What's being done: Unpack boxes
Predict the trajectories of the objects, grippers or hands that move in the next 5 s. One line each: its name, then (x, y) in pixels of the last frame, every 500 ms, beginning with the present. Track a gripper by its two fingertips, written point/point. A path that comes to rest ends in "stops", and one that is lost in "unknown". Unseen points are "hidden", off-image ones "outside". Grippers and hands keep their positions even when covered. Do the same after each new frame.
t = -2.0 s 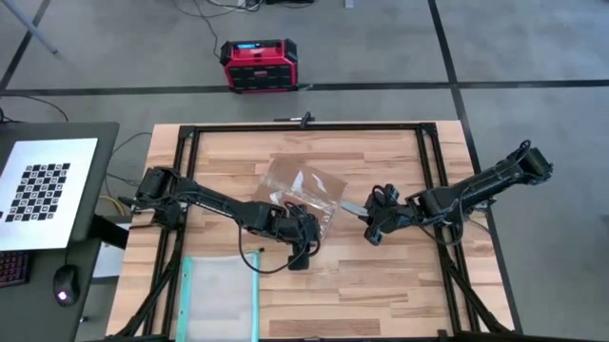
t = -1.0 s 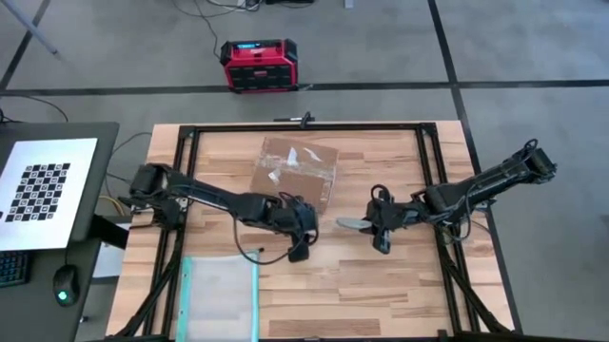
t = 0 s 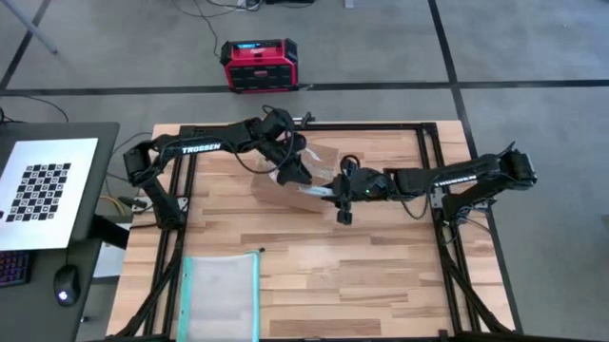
gray utility knife: (319, 191) (317, 185) (316, 177) (320, 160) (325, 140) (329, 143) (329, 149) (329, 149) (328, 150) (332, 150) (328, 155)
robot's left gripper: (311, 179)/(310, 184) (308, 182)/(307, 188) (309, 180)/(309, 182) (306, 159)/(306, 162) (314, 145)/(314, 148) (315, 146)/(316, 149) (316, 150)/(316, 153) (317, 150)/(317, 154) (310, 148)/(310, 157) (270, 142)/(271, 150) (265, 167)/(265, 175)
robot's right gripper: (321, 196)/(322, 188) (317, 187)/(318, 179) (319, 184)/(319, 175) (336, 165)/(340, 149) (333, 160)/(333, 145) (329, 154)/(328, 141) (328, 157)/(327, 146) (327, 153)/(326, 146) (327, 154)/(326, 149) (330, 150)/(331, 145) (332, 155)/(332, 151)

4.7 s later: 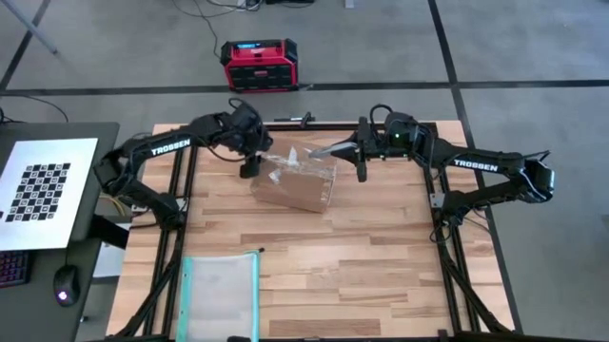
taped cardboard box: (294, 177) (301, 181) (307, 186) (314, 190) (315, 190) (316, 190) (316, 190) (316, 189) (320, 187) (322, 187) (328, 183)
gray utility knife: (333, 150) (324, 159) (316, 167) (307, 176) (303, 177) (298, 178) (295, 179) (295, 180) (298, 177) (298, 177) (305, 174)
robot's left gripper: (267, 152)/(267, 160) (272, 177)/(273, 185) (279, 178)/(281, 186) (275, 189)/(277, 196) (277, 189)/(279, 196) (277, 189)/(279, 196) (277, 189)/(279, 196) (278, 188)/(280, 196) (277, 189)/(279, 196) (283, 185)/(285, 192) (281, 190)/(283, 197)
robot's right gripper: (331, 152)/(331, 147) (331, 162)/(332, 157) (320, 177)/(320, 172) (302, 181)/(301, 176) (295, 180)/(293, 175) (294, 181)/(293, 177) (296, 183)/(294, 179) (295, 187)/(293, 183) (302, 181)/(301, 177) stops

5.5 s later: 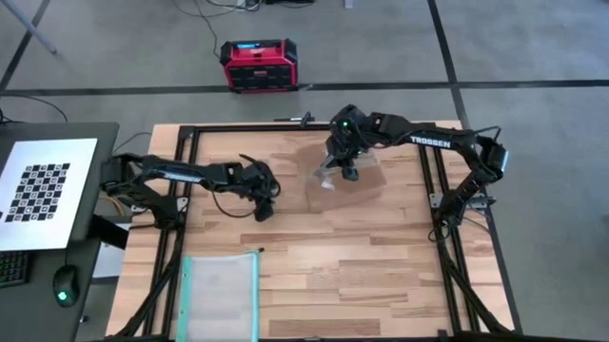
taped cardboard box: (341, 176) (340, 178) (339, 180) (337, 182) (335, 181) (334, 180) (336, 179) (335, 176) (322, 181) (307, 187) (294, 192)
gray utility knife: (324, 166) (321, 170) (319, 173) (319, 175) (332, 168) (347, 160) (358, 155) (365, 155) (356, 163) (343, 173) (333, 181)
robot's left gripper: (274, 194)/(276, 201) (297, 175)/(299, 183) (304, 179)/(306, 186) (302, 185)/(304, 192) (300, 185)/(302, 193) (300, 186)/(301, 193) (300, 186)/(302, 194) (301, 185)/(303, 193) (308, 175)/(311, 183) (311, 175)/(312, 182) (303, 188)/(304, 195)
robot's right gripper: (328, 168)/(328, 164) (324, 173)/(323, 169) (319, 176)/(318, 171) (323, 175)/(322, 171) (337, 166)/(337, 162) (352, 161)/(352, 157) (366, 154)/(366, 151) (378, 155)/(378, 152) (361, 161)/(361, 157) (342, 176)/(341, 171) (345, 180)/(344, 176)

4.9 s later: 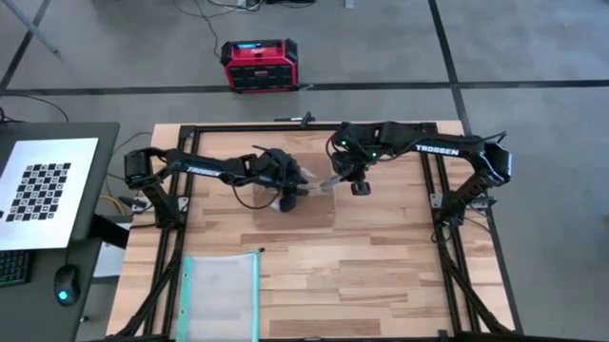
gray utility knife: (333, 181) (332, 181) (332, 181) (331, 181) (326, 182) (327, 179) (333, 167) (336, 161) stops
robot's left gripper: (305, 186)/(305, 193) (307, 186)/(308, 194) (309, 186)/(310, 194) (318, 179)/(319, 187) (321, 178)/(322, 186) (322, 180)/(322, 183) (325, 173)/(325, 176) (326, 167)/(326, 170) stops
robot's right gripper: (342, 179)/(341, 175) (343, 179)/(342, 175) (341, 183)/(340, 178) (340, 181)/(338, 177) (332, 183)/(331, 179) (330, 183)/(329, 179) (338, 172)/(336, 162) (333, 164)/(332, 155) (329, 170)/(327, 161) stops

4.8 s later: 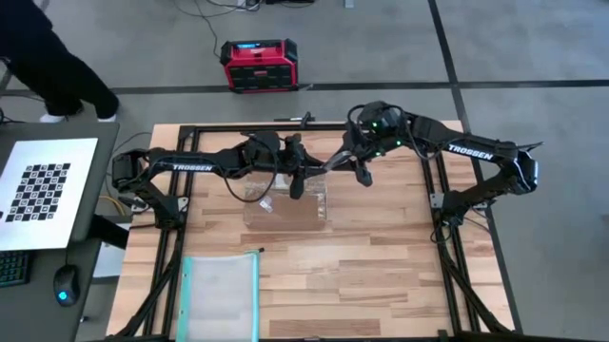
gray utility knife: (336, 161) (336, 161) (329, 170) (315, 178) (313, 176) (310, 180) (310, 178) (312, 179) stops
robot's left gripper: (326, 165)/(326, 169) (327, 164)/(327, 168) (322, 167)/(323, 174) (300, 182)/(301, 190) (296, 187)/(297, 195) stops
robot's right gripper: (332, 170)/(330, 162) (330, 171)/(328, 164) (326, 178)/(325, 173) (316, 179)/(315, 175) (313, 178)/(312, 173) (310, 183)/(310, 179) (311, 181)/(311, 177) (313, 181)/(313, 177) stops

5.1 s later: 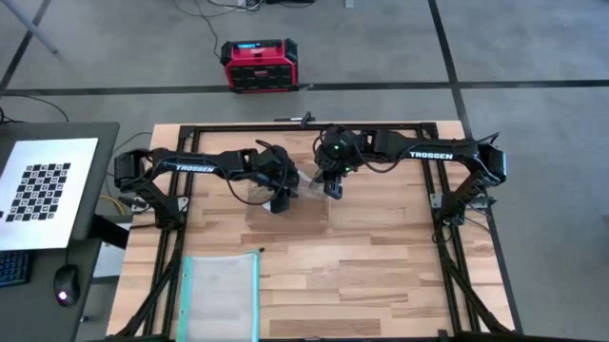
taped cardboard box: (287, 197) (289, 197) (291, 198) (295, 196) (299, 195) (300, 194) (292, 193) (290, 195) (290, 195) (288, 196) (279, 203)
gray utility knife: (315, 181) (317, 183) (321, 185) (334, 184) (350, 183) (362, 182) (357, 183) (351, 185) (353, 191) (356, 194) (357, 194)
robot's left gripper: (297, 187)/(297, 194) (297, 187)/(297, 194) (293, 192)/(293, 200) (291, 194)/(291, 201) (293, 192)/(294, 199) (297, 180)/(298, 188) (281, 172)/(283, 180) (261, 165)/(265, 173) (245, 185)/(250, 192) (252, 204)/(257, 209) (271, 193)/(274, 198)
robot's right gripper: (316, 181)/(316, 177) (316, 183)/(317, 179) (322, 185)/(323, 181) (339, 182)/(340, 178) (341, 168)/(341, 163) (361, 175)/(362, 171) (360, 180)/(364, 171) (350, 179)/(354, 169) (331, 189)/(334, 180) (319, 201)/(321, 193) (319, 193)/(319, 192)

